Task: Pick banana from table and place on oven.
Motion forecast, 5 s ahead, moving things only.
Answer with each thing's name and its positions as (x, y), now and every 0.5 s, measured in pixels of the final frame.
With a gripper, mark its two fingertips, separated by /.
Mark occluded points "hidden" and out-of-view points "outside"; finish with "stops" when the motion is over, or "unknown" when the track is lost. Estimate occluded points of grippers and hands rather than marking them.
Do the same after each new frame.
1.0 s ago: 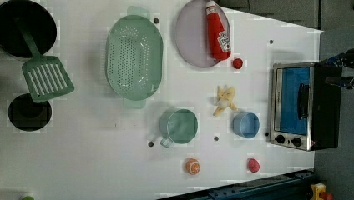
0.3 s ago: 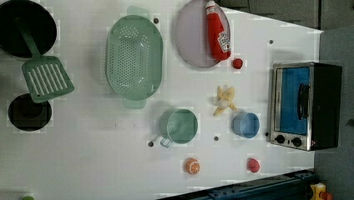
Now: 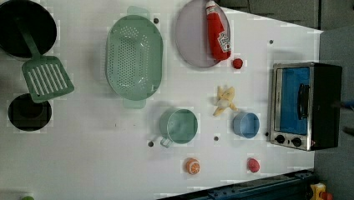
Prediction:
peeled toy banana: (225, 101) (225, 101) (224, 101) (223, 102) (225, 102) (242, 102) (260, 102) (304, 98) (347, 93) (340, 96) (343, 115)
robot gripper: (332, 104)/(343, 129) (269, 101)/(282, 120) (242, 100)/(254, 117) (229, 102)/(240, 116) (221, 103)/(230, 115) (239, 102)/(247, 113) (257, 102)/(264, 110) outside outside (340, 95)/(347, 100) (343, 114)/(350, 120)

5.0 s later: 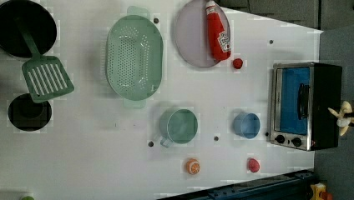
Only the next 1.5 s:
peeled toy banana: (343, 117) (331, 115) stops
robot gripper: (343, 115)/(351, 122) (339, 101)/(352, 123) outside outside

